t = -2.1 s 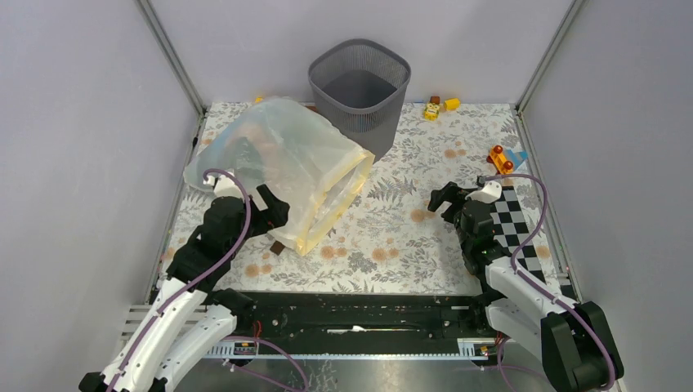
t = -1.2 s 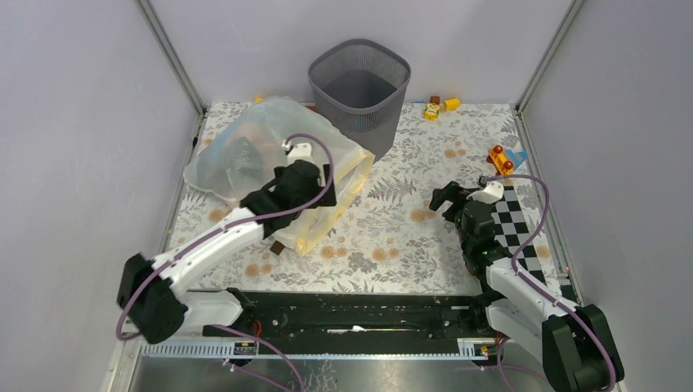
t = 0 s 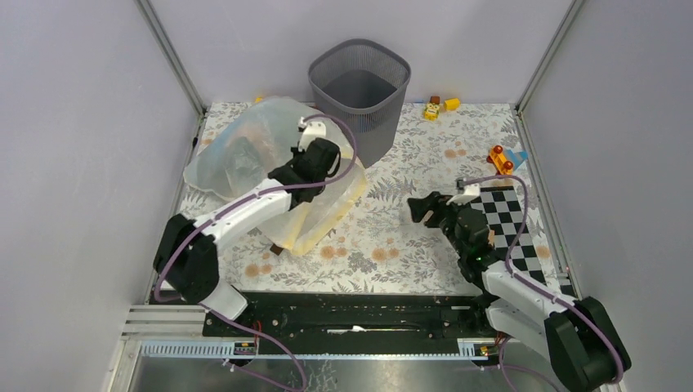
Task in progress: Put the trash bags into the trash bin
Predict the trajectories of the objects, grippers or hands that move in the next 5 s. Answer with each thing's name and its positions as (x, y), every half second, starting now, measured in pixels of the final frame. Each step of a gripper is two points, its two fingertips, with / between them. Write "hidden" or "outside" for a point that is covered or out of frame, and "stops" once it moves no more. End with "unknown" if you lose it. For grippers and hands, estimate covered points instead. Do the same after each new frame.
large translucent bag with yellow rim: (280, 170) (281, 173) (278, 174) (275, 174) (270, 176) (263, 179) (261, 179) (261, 179) (263, 180) (267, 182) (264, 176)
pink trash bag: hidden hidden hidden hidden hidden hidden hidden hidden (285, 173) (310, 173) (358, 175)
robot's left gripper: (304, 165)/(304, 165) (292, 152)/(292, 152) (280, 163)/(280, 163) (278, 152)/(278, 152) (265, 165)/(265, 165) (250, 160)/(250, 160) (254, 161)/(254, 161) (250, 160)/(250, 160) (247, 164)/(247, 164) (263, 168)/(263, 168) (287, 182)/(287, 182)
robot's right gripper: (409, 198)/(427, 199) (356, 209)/(362, 207) (307, 207)/(307, 207) (282, 201)/(282, 201) (274, 180)/(284, 182) (265, 179)/(281, 185) (258, 178)/(269, 181) (275, 189)/(275, 189) (284, 179)/(284, 179) (316, 166)/(316, 166) (378, 172)/(378, 172)

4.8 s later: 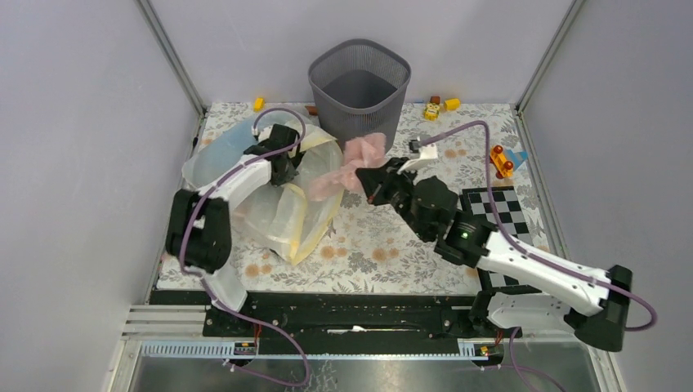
large translucent bag with yellow rim: (269, 183) (253, 162) (252, 155) stops
pink trash bag: (349, 166) (378, 195) (366, 213) (360, 224) (358, 225) (354, 221) (350, 223) (349, 223) (360, 217) (368, 212) (363, 208)
robot's left gripper: (285, 180)/(285, 180) (269, 163)/(269, 163) (275, 154)/(293, 141) (327, 203)/(352, 209) (342, 231)/(347, 234) (325, 230)/(325, 230) (328, 233)/(328, 233) (328, 232)/(328, 232) (301, 226)/(301, 226) (300, 219)/(300, 219) (320, 193)/(320, 193)
robot's right gripper: (357, 169)/(357, 169) (394, 192)/(394, 192) (377, 203)/(377, 203) (372, 215)/(372, 215) (371, 218)/(371, 218) (402, 216)/(424, 215) (367, 227)/(391, 212) (358, 224)/(381, 206) (411, 186)/(411, 186) (436, 194)/(436, 194) (417, 188)/(443, 188)

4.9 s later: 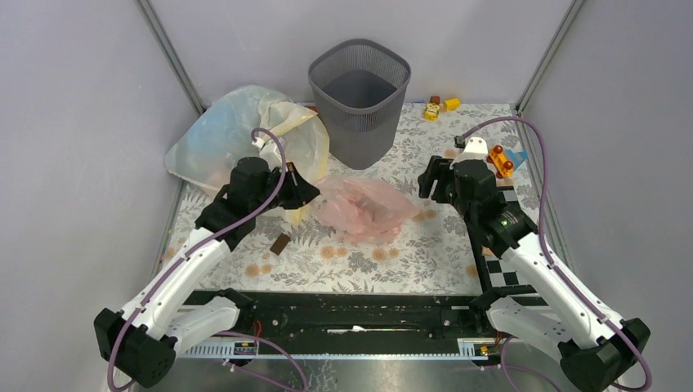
pink trash bag: (364, 208) (359, 207) (357, 207) (356, 211) (354, 211) (356, 207) (367, 197) (388, 196) (399, 199) stops
robot's left gripper: (318, 191)/(318, 191) (320, 207)/(320, 207) (313, 207)/(313, 207) (295, 212)/(319, 207) (295, 237)/(316, 229) (301, 238)/(314, 232) (307, 214)/(307, 214) (277, 160)/(277, 160) (286, 175)/(305, 172) (321, 192)/(347, 195) (339, 188)/(343, 188)
robot's right gripper: (420, 177)/(443, 179) (400, 219)/(428, 218) (386, 218)/(407, 221) (395, 212)/(395, 212) (396, 209)/(396, 209) (395, 209)/(395, 209) (408, 215)/(408, 215) (449, 204)/(462, 210) (434, 204)/(456, 209) (422, 211)/(444, 213) (420, 207)/(437, 206)

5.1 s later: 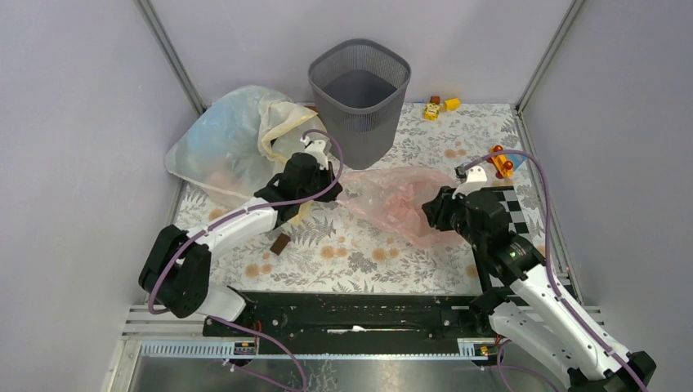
pink trash bag: (402, 203) (397, 201) (392, 200) (369, 193) (373, 196) (369, 196) (365, 197) (368, 202) (373, 208) (372, 214) (374, 193)
robot's left gripper: (342, 187)/(342, 187) (352, 170)/(352, 170) (368, 179)/(368, 179) (388, 129)/(388, 129) (376, 136)/(376, 136) (367, 163)/(367, 163) (366, 166)/(366, 166) (402, 167)/(402, 167) (423, 158)/(423, 158) (424, 167)/(424, 167) (440, 127)/(440, 127)
robot's right gripper: (423, 205)/(431, 205) (409, 208)/(409, 208) (406, 207)/(406, 207) (405, 218)/(405, 218) (420, 203)/(420, 203) (400, 201)/(400, 201) (370, 194)/(370, 194) (352, 212)/(352, 212) (354, 213)/(354, 213) (350, 213)/(350, 213) (341, 217)/(341, 217)

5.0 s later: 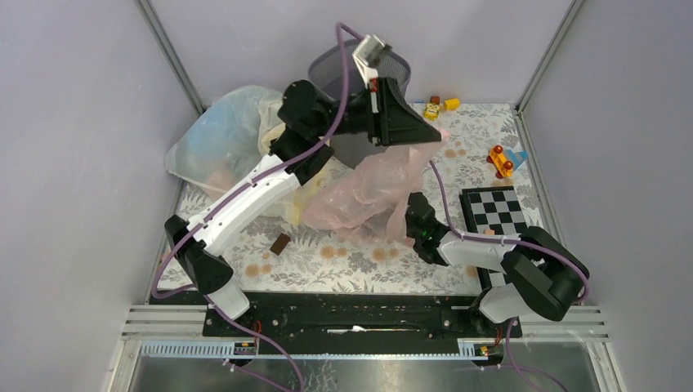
pink trash bag: (374, 194) (378, 175) (384, 163) (378, 179) (368, 180) (368, 183) (363, 182) (364, 172) (365, 179) (366, 189) (363, 201)
robot's left gripper: (442, 132)/(442, 132) (399, 108)/(399, 108) (355, 150)/(355, 150) (337, 190)/(337, 190) (331, 171)/(331, 171) (330, 147)/(330, 147) (334, 161)/(334, 161) (322, 156)/(322, 156) (312, 177)/(312, 177) (328, 167)/(328, 167) (309, 160)/(309, 160)
robot's right gripper: (340, 217)/(340, 217) (372, 198)/(372, 198) (414, 193)/(415, 193) (387, 187)/(407, 182) (378, 198)/(398, 186) (387, 198)/(410, 184) (365, 185)/(393, 171) (364, 179)/(394, 175) (358, 182)/(384, 179) (330, 180)/(348, 177) (362, 166)/(388, 162)

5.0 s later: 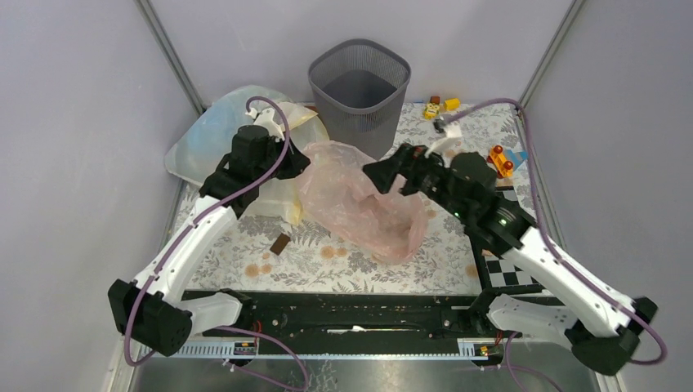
pink trash bag: (363, 201) (353, 198) (343, 195) (347, 200) (351, 201) (348, 200) (345, 201) (346, 201) (355, 200) (359, 197) (352, 195)
robot's left gripper: (309, 160)/(309, 160) (295, 160)/(295, 160) (297, 150)/(309, 144) (276, 175)/(303, 170) (316, 241)/(342, 240) (318, 241)/(345, 237) (313, 234)/(340, 227) (317, 234)/(337, 228) (300, 230)/(308, 227) (275, 227)/(295, 218) (313, 238)/(334, 237)
robot's right gripper: (364, 166)/(390, 162) (392, 225)/(419, 219) (365, 240)/(382, 233) (372, 220)/(397, 216) (393, 217)/(415, 224) (390, 216)/(394, 217) (384, 214)/(401, 222) (386, 223)/(386, 223) (412, 211)/(412, 211) (425, 210)/(425, 210) (413, 205)/(413, 205)

